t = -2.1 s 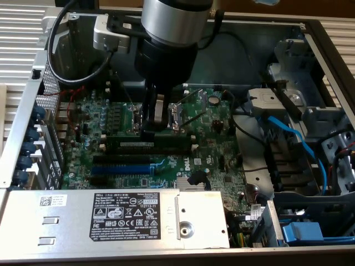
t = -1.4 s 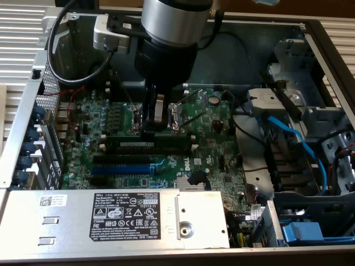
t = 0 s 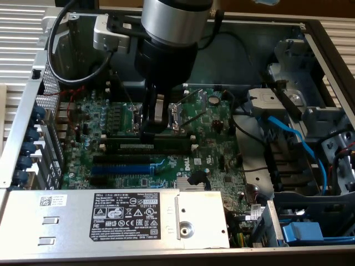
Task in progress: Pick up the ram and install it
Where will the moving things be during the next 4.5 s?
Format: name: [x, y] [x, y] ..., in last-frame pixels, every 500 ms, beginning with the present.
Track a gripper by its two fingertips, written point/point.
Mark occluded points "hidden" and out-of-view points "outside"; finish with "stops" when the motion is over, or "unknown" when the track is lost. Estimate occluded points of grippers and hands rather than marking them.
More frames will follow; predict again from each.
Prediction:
gripper: [147, 135]/[147, 140] [147, 132]/[147, 137] [147, 132]/[147, 136] [147, 132]/[147, 136] [147, 132]/[147, 136] [147, 133]/[147, 135] [147, 134]/[147, 134] [147, 134]/[147, 134] [149, 134]/[149, 134] [154, 135]/[154, 135]

